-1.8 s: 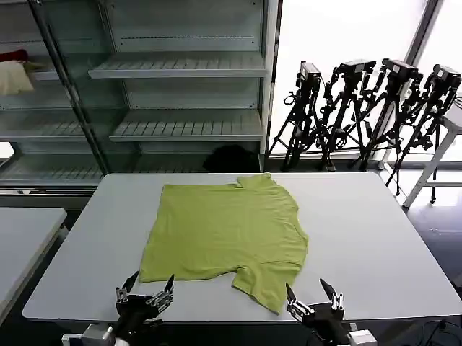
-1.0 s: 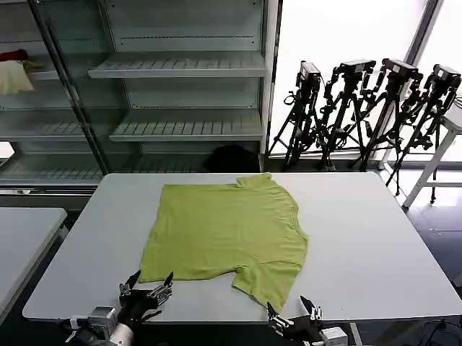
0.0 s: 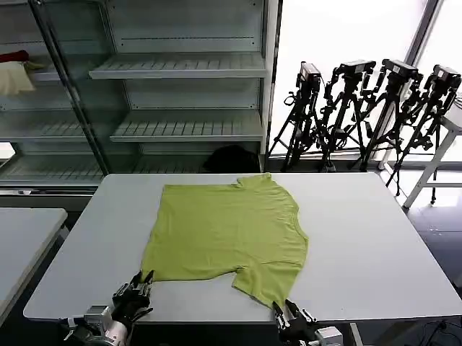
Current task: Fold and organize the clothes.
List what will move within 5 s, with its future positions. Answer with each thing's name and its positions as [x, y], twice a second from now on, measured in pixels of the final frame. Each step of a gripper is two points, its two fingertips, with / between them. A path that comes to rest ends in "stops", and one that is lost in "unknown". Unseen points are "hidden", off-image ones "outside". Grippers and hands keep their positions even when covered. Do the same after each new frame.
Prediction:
green T-shirt: [228, 236] [229, 230] [230, 224] [230, 218] [230, 215] stops
robot's left gripper: [149, 277]/[150, 277] [152, 275]/[153, 275] [154, 252]/[155, 252] [160, 226]/[161, 226] [156, 214]/[156, 214] [161, 214]/[161, 214] [161, 214]/[164, 213] [149, 215]/[173, 214] [148, 216]/[173, 216] [150, 228]/[175, 229] [147, 231]/[171, 230]
robot's right gripper: [280, 300]/[280, 300] [280, 292]/[280, 292] [290, 261]/[290, 261] [294, 231]/[294, 231] [286, 212]/[286, 212] [281, 209]/[281, 209] [280, 203]/[280, 203] [276, 204]/[276, 204] [268, 214]/[290, 205] [288, 233]/[313, 226] [298, 238]/[322, 234]

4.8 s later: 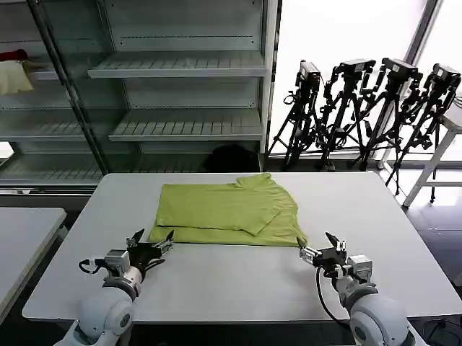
green T-shirt: [230, 212] [230, 212] [230, 212] [230, 212] [230, 213] [231, 224] [230, 241] [227, 262] [227, 268] stops
robot's left gripper: [147, 229]/[172, 230] [146, 233]/[170, 232] [147, 235]/[165, 234] [156, 237]/[157, 237] [160, 235]/[160, 235] [156, 241]/[156, 241] [143, 263]/[143, 263] [133, 294]/[134, 294] [113, 305]/[146, 303] [102, 282]/[138, 280] [130, 246]/[160, 247]
robot's right gripper: [298, 236]/[323, 232] [294, 240]/[316, 236] [288, 239]/[306, 235] [293, 240]/[299, 239] [298, 239]/[298, 239] [306, 241]/[306, 241] [312, 269]/[312, 269] [311, 300]/[311, 300] [300, 313]/[328, 302] [314, 291]/[344, 282] [299, 234]/[325, 226]

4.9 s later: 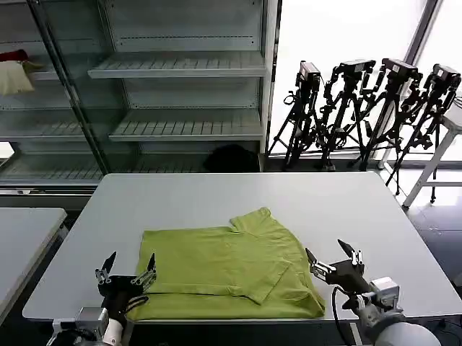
green T-shirt: [227, 270] [227, 270] [227, 270] [227, 270] [227, 270] [227, 270] [227, 269] [227, 267] [227, 274] [227, 281] [227, 286]
robot's left gripper: [123, 251]/[155, 252] [140, 232]/[166, 234] [142, 225]/[167, 227] [140, 227]/[163, 228] [150, 232]/[150, 232] [151, 232]/[151, 232] [150, 227]/[150, 227] [145, 228]/[145, 228] [144, 237]/[144, 237] [137, 251]/[137, 251] [135, 266]/[135, 266]
robot's right gripper: [305, 243]/[332, 235] [272, 215]/[294, 207] [255, 213]/[274, 206] [251, 213]/[270, 205] [258, 213]/[262, 212] [259, 216]/[259, 216] [257, 210]/[257, 210] [265, 208]/[265, 208] [272, 226]/[272, 226] [274, 240]/[274, 240] [277, 254]/[277, 254]

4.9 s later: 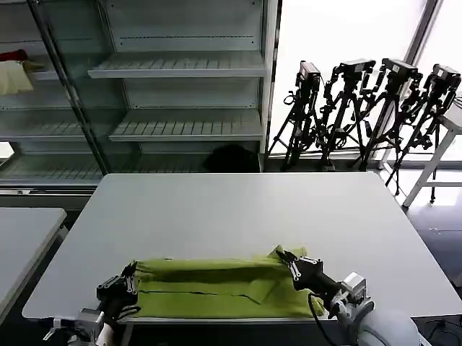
green T-shirt: [227, 286] [227, 288] [227, 288] [227, 288] [227, 288] [227, 288] [227, 288] [226, 287] [226, 287] [200, 283] [153, 275]
robot's left gripper: [136, 263]/[136, 263] [136, 273]/[136, 273] [138, 276]/[138, 276] [122, 274]/[151, 280] [116, 279]/[147, 284] [133, 279]/[163, 278] [133, 276]/[160, 271] [149, 278]/[149, 278] [159, 282]/[159, 282] [130, 263]/[130, 263] [62, 238]/[62, 238]
robot's right gripper: [277, 251]/[277, 251] [279, 264]/[279, 264] [283, 273]/[283, 273] [283, 270]/[309, 262] [309, 256]/[339, 250] [319, 252]/[349, 246] [330, 251]/[361, 245] [333, 249]/[363, 243] [332, 248]/[363, 241] [330, 245]/[360, 238] [329, 244]/[360, 237]

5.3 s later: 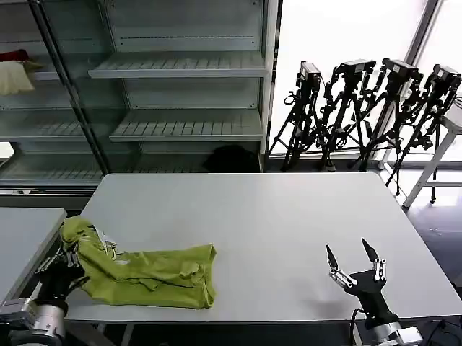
green T-shirt: [141, 272] [164, 275] [167, 275] [169, 276] [172, 277] [173, 277] [174, 277] [174, 277] [174, 277] [145, 263] [109, 245]
robot's left gripper: [78, 236]/[78, 236] [150, 247]/[150, 247] [187, 252]/[187, 252] [190, 251]/[208, 255] [193, 252]/[220, 261] [174, 247]/[204, 254] [127, 262]/[155, 261] [128, 265]/[154, 262] [141, 267]/[144, 267] [151, 270]/[151, 270] [135, 258]/[135, 258]
robot's right gripper: [328, 244]/[358, 238] [324, 246]/[354, 239] [321, 246]/[351, 240] [319, 247]/[350, 241] [319, 246]/[349, 240] stops

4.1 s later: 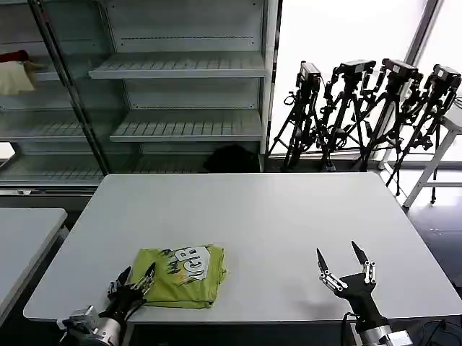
green T-shirt: [174, 277] [138, 259] [102, 242] [81, 229] [119, 237] [158, 244] [171, 244] [185, 243] [198, 242] stops
robot's left gripper: [144, 268]/[144, 268] [151, 269]/[151, 269] [124, 253]/[124, 253] [62, 201]/[62, 201] [143, 239]/[144, 239] [189, 237]/[190, 237] [200, 209]/[224, 221] [179, 184]/[206, 195] [166, 210]/[195, 221] [163, 227]/[192, 236] [161, 232]/[190, 241]
robot's right gripper: [318, 247]/[348, 240] [318, 247]/[347, 240] [316, 244]/[346, 237] [313, 245]/[343, 238] [312, 246]/[341, 238] [306, 245]/[336, 237] [300, 245]/[329, 237] [288, 243]/[316, 235] [254, 237]/[278, 232] [236, 242]/[258, 239] [234, 242]/[246, 240]

